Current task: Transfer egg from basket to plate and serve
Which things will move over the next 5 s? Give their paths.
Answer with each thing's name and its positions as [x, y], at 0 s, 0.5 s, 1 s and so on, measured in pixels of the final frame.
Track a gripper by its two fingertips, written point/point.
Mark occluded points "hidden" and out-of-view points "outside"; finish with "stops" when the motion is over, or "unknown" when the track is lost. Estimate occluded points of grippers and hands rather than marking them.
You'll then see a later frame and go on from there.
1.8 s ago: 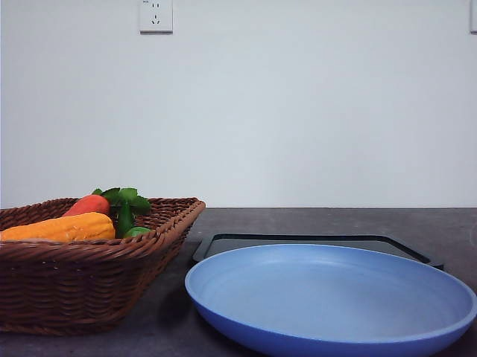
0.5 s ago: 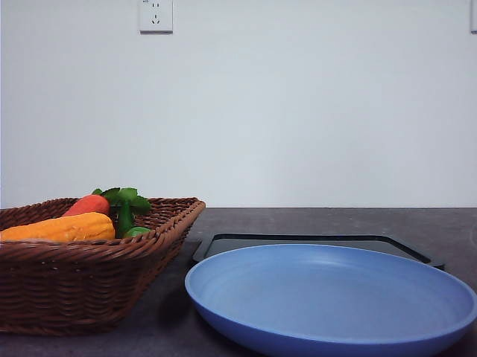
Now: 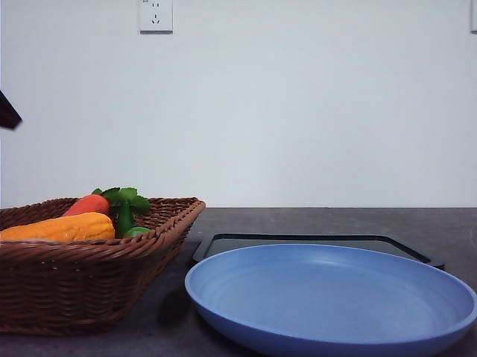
blue plate: [332, 300] [332, 300] [332, 300] [349, 284] [368, 204] [375, 171] [376, 165] [375, 163] [373, 180] [365, 213] [348, 205]
brown egg: hidden hidden hidden hidden hidden hidden hidden hidden [75, 200] [219, 89] [314, 133]
robot's left gripper: [16, 117]/[16, 117] [46, 132]/[63, 107] [47, 132]/[64, 106] [40, 143]/[64, 108] [31, 176]/[54, 160] [43, 252]/[60, 253] [30, 289]/[44, 294] [37, 291]/[44, 293] [65, 245]/[74, 245] [239, 83]/[252, 70] [339, 143]/[358, 137]
robot's right gripper: outside [452, 197]/[475, 212] [411, 290]/[421, 296] [426, 269]/[426, 269] [464, 176]/[464, 176] [468, 142]/[468, 142] [468, 142]/[468, 142] [465, 140]/[465, 140] [461, 142]/[461, 142] [447, 196]/[447, 196] [440, 192]/[440, 192]

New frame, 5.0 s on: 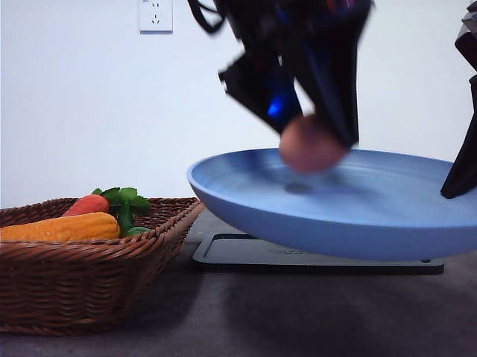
blue plate: [347, 205] [350, 210] [338, 210] [326, 210] [322, 233] [325, 239] stops
brown egg: [315, 143] [319, 169] [329, 183] [339, 198] [341, 227] [342, 233] [343, 234] [345, 234] [346, 235] [355, 236] [359, 236]
robot's left gripper: [339, 143]/[358, 137] [339, 179]/[373, 177] [303, 82]/[333, 67] outside outside outside outside outside [15, 50]/[15, 50] outside outside
robot's right gripper: [440, 192]/[440, 192] [444, 195]/[444, 195] [448, 224]/[448, 224] [398, 207]/[398, 207] [379, 237]/[379, 237] [376, 233]/[388, 242] [397, 165]/[408, 173] [422, 111]/[422, 111] [417, 73]/[417, 73] [430, 117]/[430, 117] [429, 114]/[429, 114]

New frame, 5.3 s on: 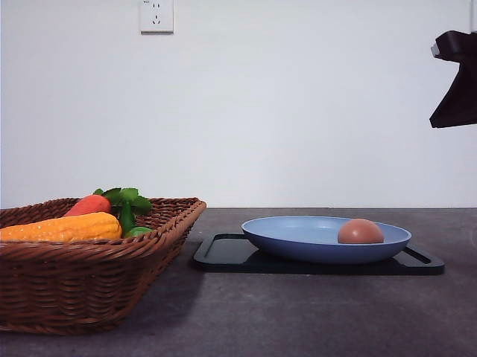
robot's right gripper: [429, 114]/[429, 114] [429, 114]/[429, 114] [429, 114]/[429, 114] [429, 114]/[429, 114] outside outside outside outside stops

